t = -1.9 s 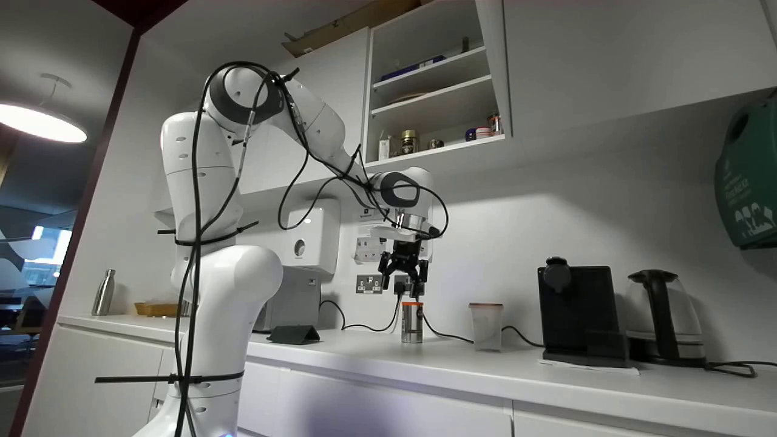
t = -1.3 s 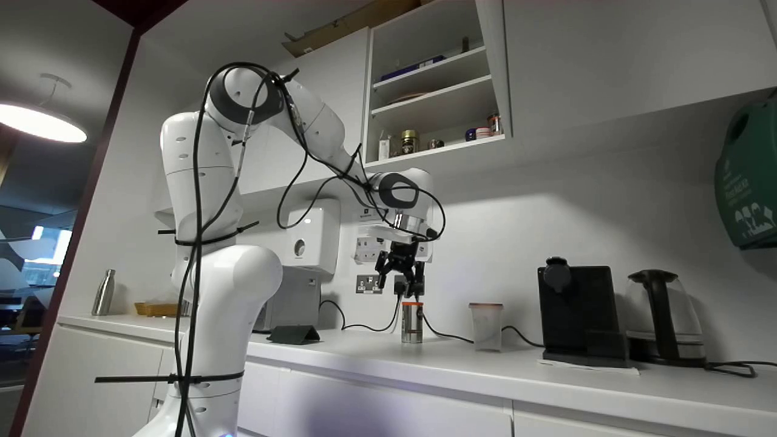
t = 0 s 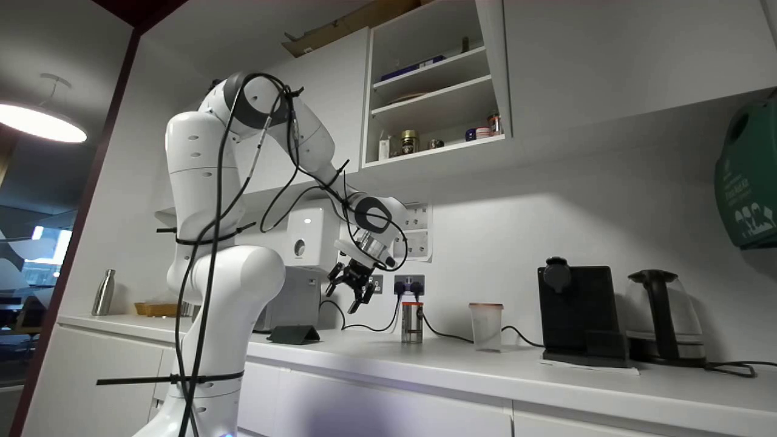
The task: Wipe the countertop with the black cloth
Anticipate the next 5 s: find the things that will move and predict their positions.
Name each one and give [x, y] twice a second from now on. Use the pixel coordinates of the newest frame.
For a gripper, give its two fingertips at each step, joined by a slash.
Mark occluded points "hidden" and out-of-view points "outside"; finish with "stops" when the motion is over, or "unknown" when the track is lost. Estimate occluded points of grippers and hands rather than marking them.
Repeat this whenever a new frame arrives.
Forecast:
gripper: [350, 314]/[328, 298] [350, 315]/[329, 299] [343, 324]/[324, 305] [332, 336]/[315, 314] [322, 339]/[306, 317] [319, 337]/[304, 315] [313, 333]/[299, 310] [307, 331]/[295, 307] [299, 330]/[291, 312] [296, 324]/[295, 320] [301, 326]/[300, 325]

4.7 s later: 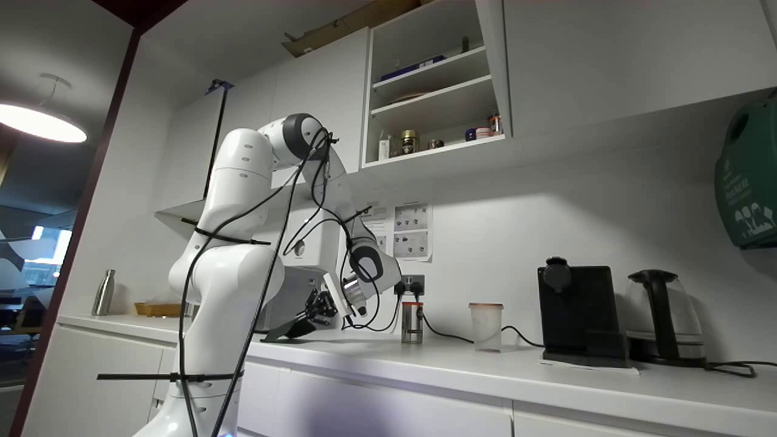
black cloth: [289, 331] [298, 334] [318, 335] [337, 338] [341, 345] [352, 347] [365, 347] [378, 347] [360, 345] [340, 343] [353, 344]
gripper: [296, 322]/[296, 321] [306, 329]/[305, 329] [328, 327]/[327, 326] [348, 331]/[347, 330] [355, 344]/[354, 343] [372, 351]/[371, 351] [392, 354]/[391, 354] [394, 345]/[393, 345] [376, 345]/[375, 345] [354, 345]/[353, 344] [343, 343]/[342, 343]

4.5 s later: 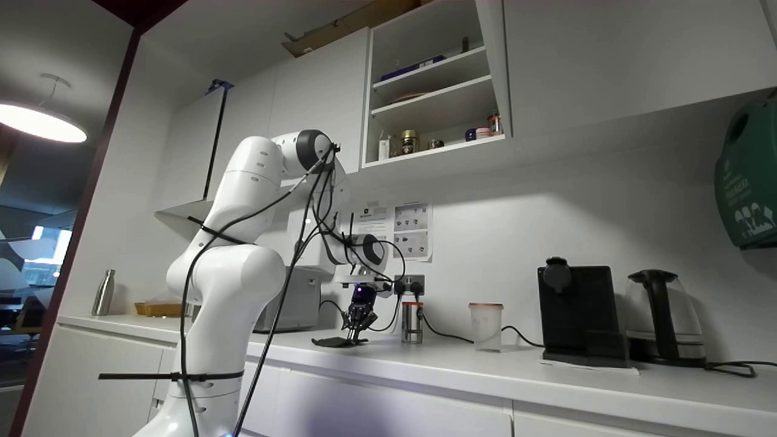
black cloth: [339, 342] [354, 344] [369, 345] [380, 346] [371, 345] [350, 343] [347, 341] [351, 339] [354, 336] [344, 337] [328, 339]
gripper: [353, 344]/[352, 344] [343, 343]/[343, 343] [369, 345]/[369, 345] [397, 347]/[396, 347] [391, 347]/[390, 347] [363, 345]/[362, 345] [358, 338]/[358, 338] [367, 341]/[367, 341] [371, 332]/[370, 331] [369, 339]/[357, 336] [355, 344]/[330, 336]

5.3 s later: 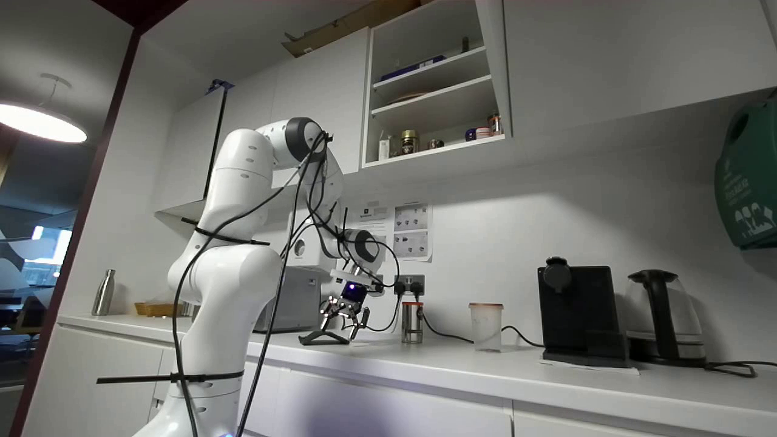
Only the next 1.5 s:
gripper: [350, 341]/[324, 333] [349, 330]/[323, 322] stops

